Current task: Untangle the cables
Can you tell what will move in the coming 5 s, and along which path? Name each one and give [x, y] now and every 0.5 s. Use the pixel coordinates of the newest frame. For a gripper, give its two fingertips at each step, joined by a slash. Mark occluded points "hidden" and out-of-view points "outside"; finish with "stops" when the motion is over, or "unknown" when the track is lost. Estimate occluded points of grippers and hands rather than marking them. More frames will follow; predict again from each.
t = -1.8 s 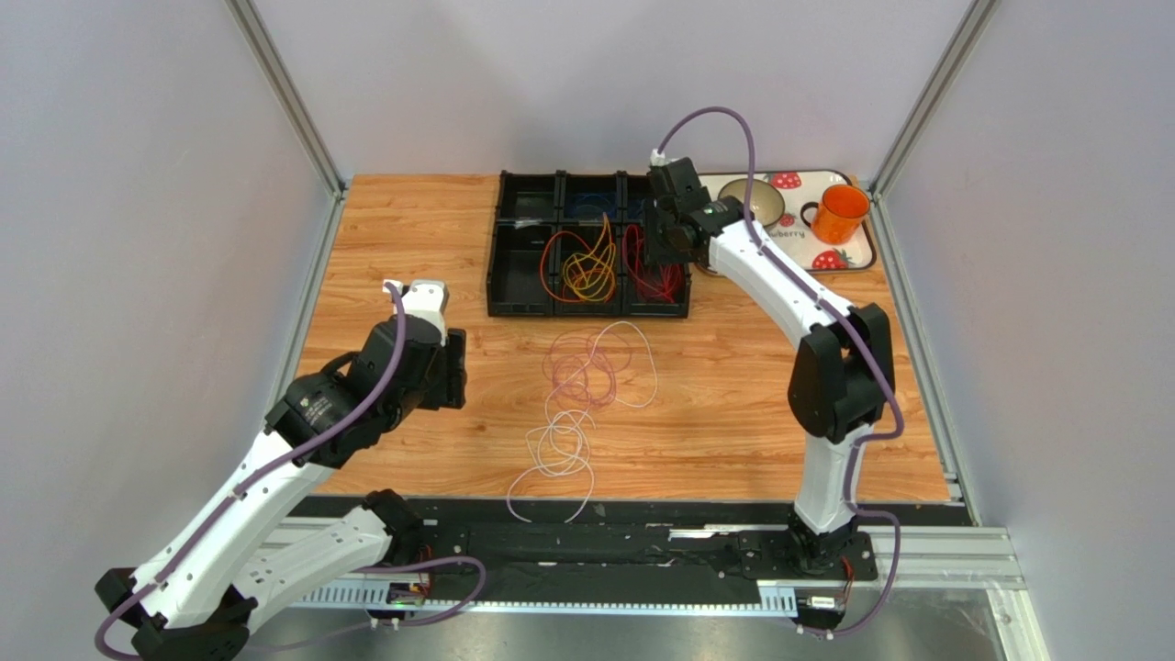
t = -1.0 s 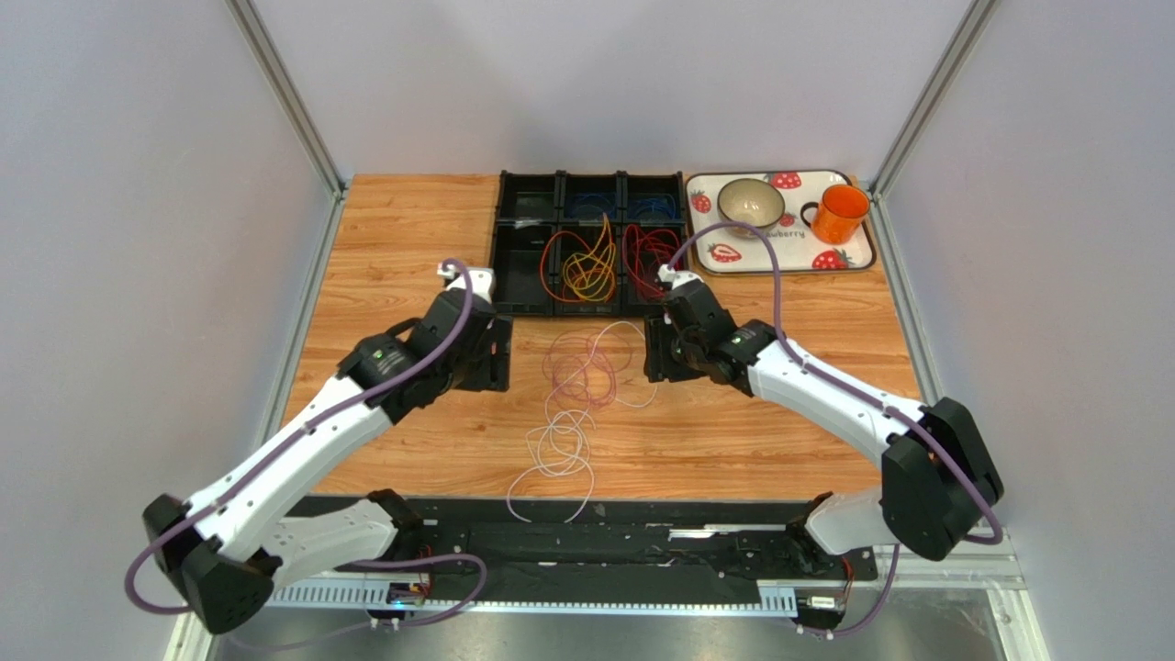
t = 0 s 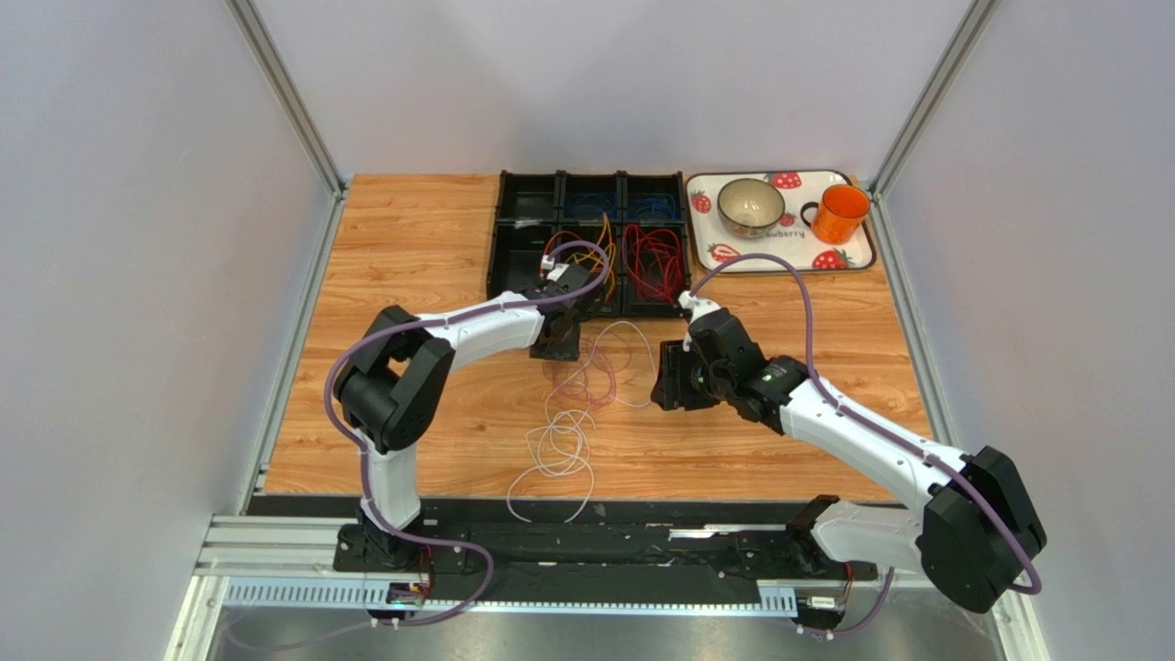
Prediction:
pink cable: [584, 371] [584, 371] [554, 345] [542, 308] [542, 325] [533, 368] stops
left gripper: [575, 360]/[553, 360] [567, 361]/[555, 361] [546, 331]/[538, 331] [514, 285]/[506, 285] [511, 294]/[503, 294] [526, 338]/[519, 338] [542, 343]/[516, 341] [552, 360]/[524, 359] [563, 372]/[535, 370] [549, 373]/[536, 372] [534, 374]/[526, 374]

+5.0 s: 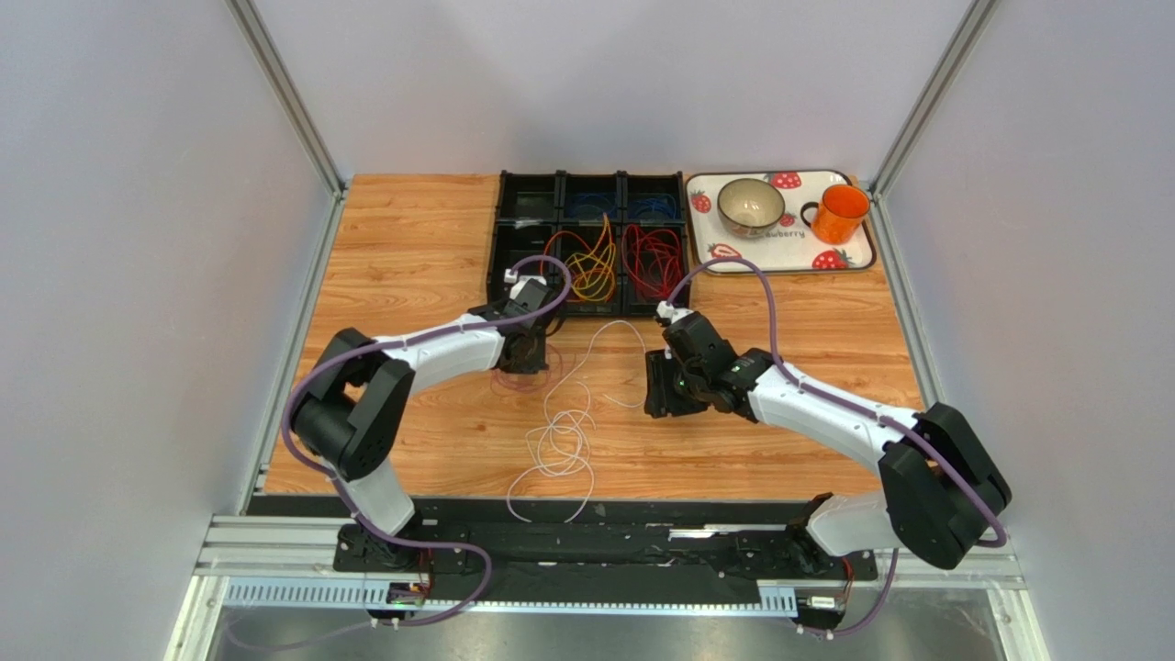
pink cable: [527, 365] [517, 319] [512, 267] [503, 241] [509, 244] [518, 261] [522, 271] stops
left gripper: [532, 375]/[525, 375] [524, 321]/[516, 321] [509, 258]/[501, 258] [500, 223]/[492, 223] [504, 223]/[497, 223] [515, 241]/[508, 241] [528, 250]/[510, 251] [525, 250]/[496, 253] [507, 341]/[476, 348] [535, 451]/[508, 450] [552, 465]/[527, 468]

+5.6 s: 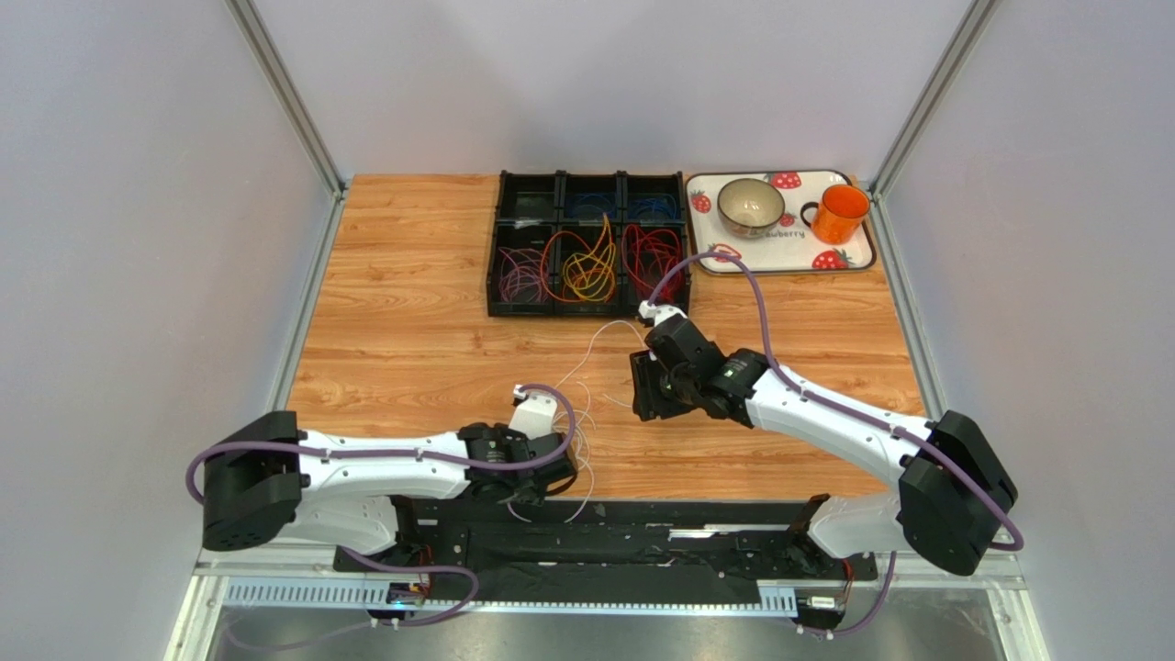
long white cable: [556, 459] [564, 457] [589, 408] [579, 381] [565, 368] stops
left gripper: [571, 479]/[549, 488] [571, 467]/[564, 472] [556, 418]/[549, 419] [531, 378]/[524, 378] [517, 357]/[510, 357] [511, 355]/[504, 355] [510, 360]/[503, 360] stops
right gripper: [637, 419]/[665, 417] [639, 422]/[666, 419] [637, 421]/[665, 419] [646, 415]/[673, 413] [621, 421]/[648, 421] [601, 428]/[627, 426] [593, 421]/[619, 418] [595, 419]/[617, 417] [602, 412]/[612, 412] stops

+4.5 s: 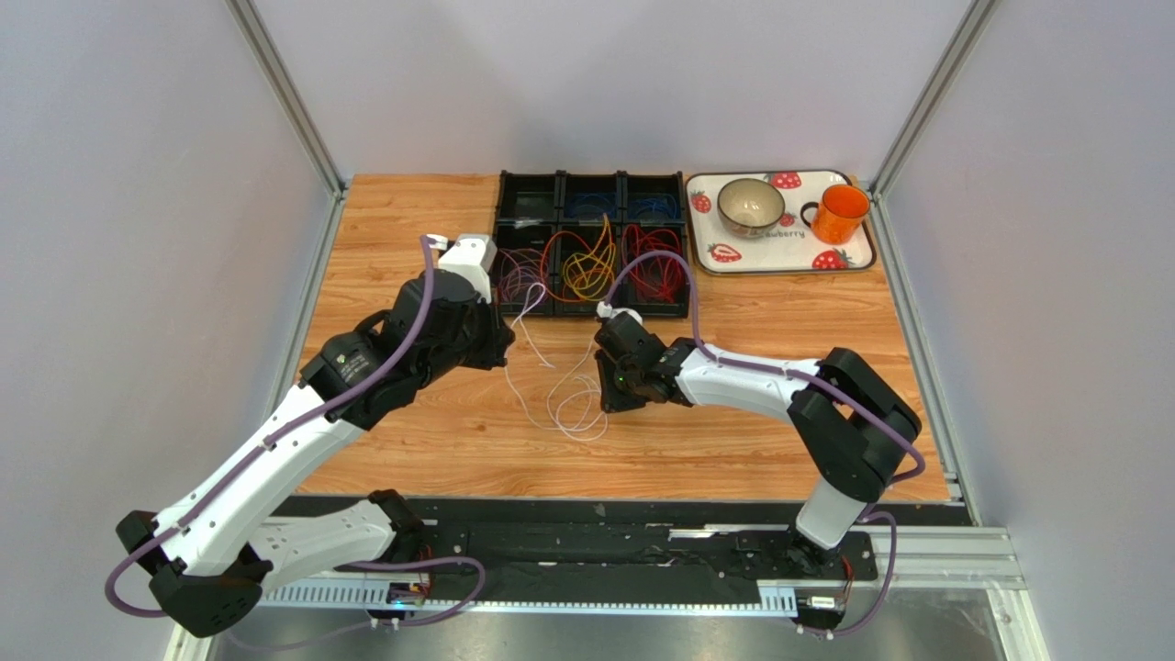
long white cable: [558, 371] [558, 372] [563, 376] [569, 359] [587, 327] [587, 303] [583, 200] [591, 184] [593, 171] [589, 179] [587, 186]
left gripper: [507, 365]/[499, 365] [507, 365]/[499, 365] [504, 368]/[496, 368] [475, 376]/[468, 376] [450, 377]/[443, 377] [525, 307]/[518, 308] [580, 171]/[575, 175] [594, 147]/[590, 153] [599, 135]/[595, 141] [595, 144]/[591, 149] [589, 156]/[586, 162]
right gripper: [604, 409]/[611, 409] [603, 408]/[610, 408] [605, 404]/[613, 404] [632, 348]/[639, 348] [687, 293]/[693, 298] [638, 251]/[643, 258] [592, 163]/[597, 170] [597, 148]/[601, 153] [601, 140]/[605, 145] [597, 159]/[612, 169] [596, 169]/[623, 183]

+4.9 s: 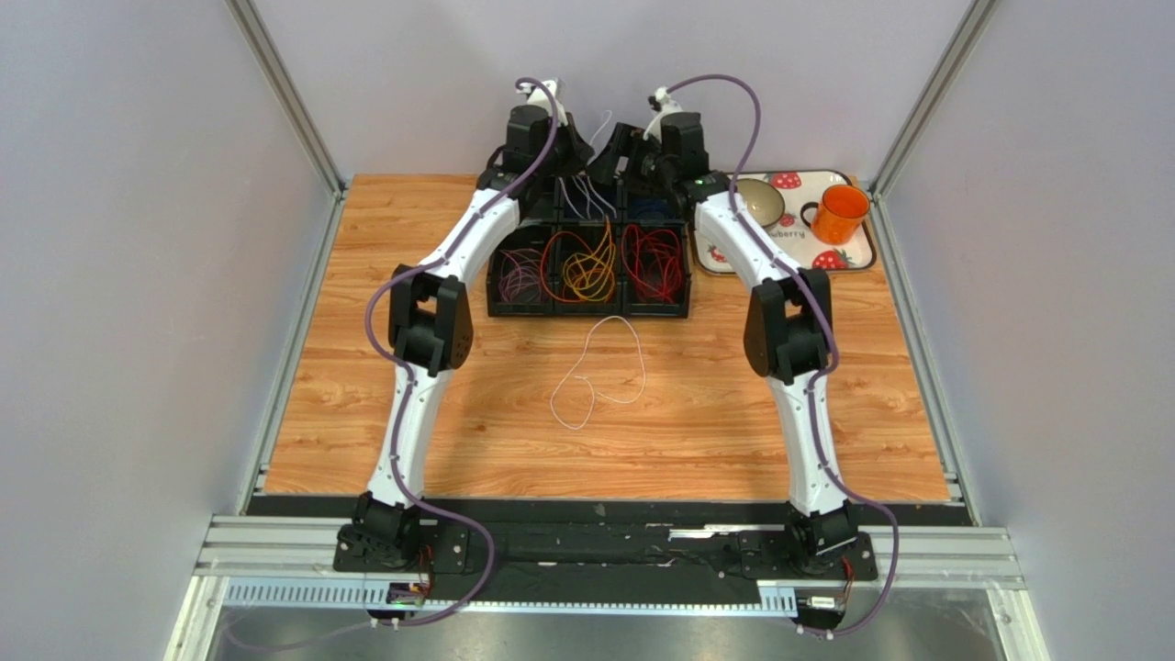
short white cable: [599, 375] [599, 375] [599, 375] [599, 375] [599, 375] [599, 375] [599, 375] [599, 375] [599, 375] [599, 372] [588, 317]
left gripper: [591, 152]/[587, 158] [575, 189]/[569, 192] [594, 157]/[564, 168] [537, 229]/[507, 235] [557, 326]/[529, 326] [585, 352]/[559, 350] [598, 347]/[576, 345] [596, 345]/[583, 345] [594, 345]/[587, 345] [591, 341]/[583, 341] [588, 284]/[581, 284]
right gripper: [593, 169]/[619, 184] [620, 167]/[655, 182] [642, 207]/[675, 220] [647, 270]/[676, 277] [652, 331]/[683, 332] [680, 367]/[711, 371] stops

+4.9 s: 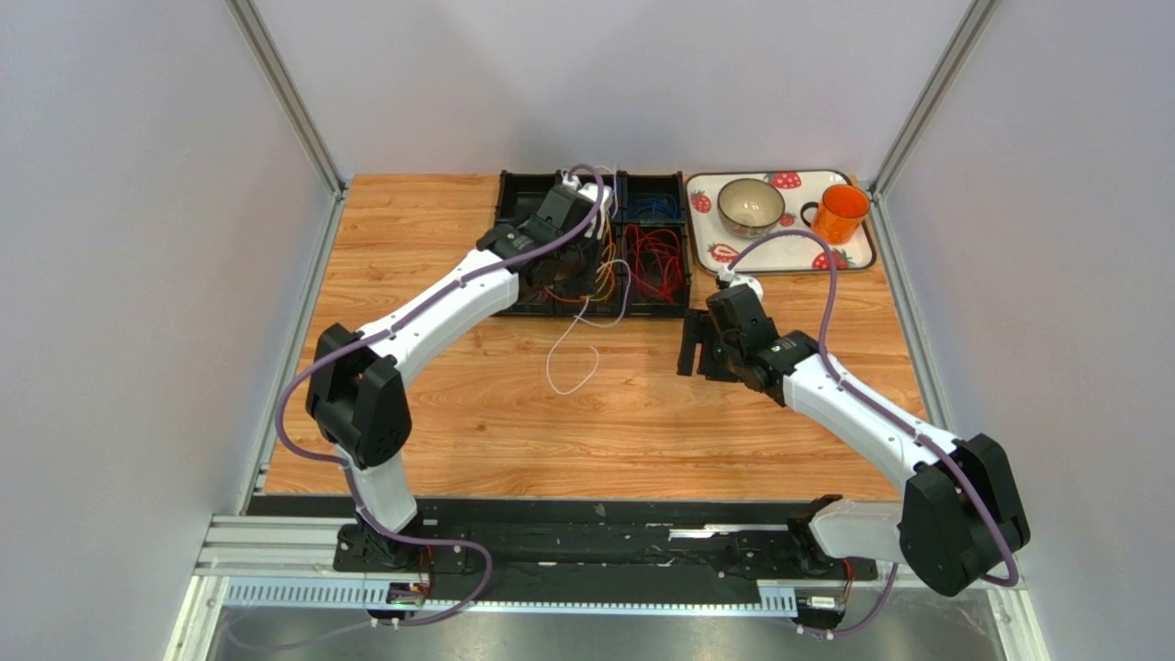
short white cable: [587, 327] [597, 236] [594, 173] [596, 151] [603, 173] [594, 198] [591, 197] [589, 187] stops
left gripper: [587, 294]/[580, 294] [595, 205]/[587, 205] [590, 155]/[583, 155] [595, 143]/[588, 143] [596, 166]/[588, 166] [594, 189]/[585, 189] [601, 189]/[579, 192] [581, 185]/[552, 192] [535, 280]/[506, 285] [465, 318]/[413, 332] [431, 333]/[363, 350]

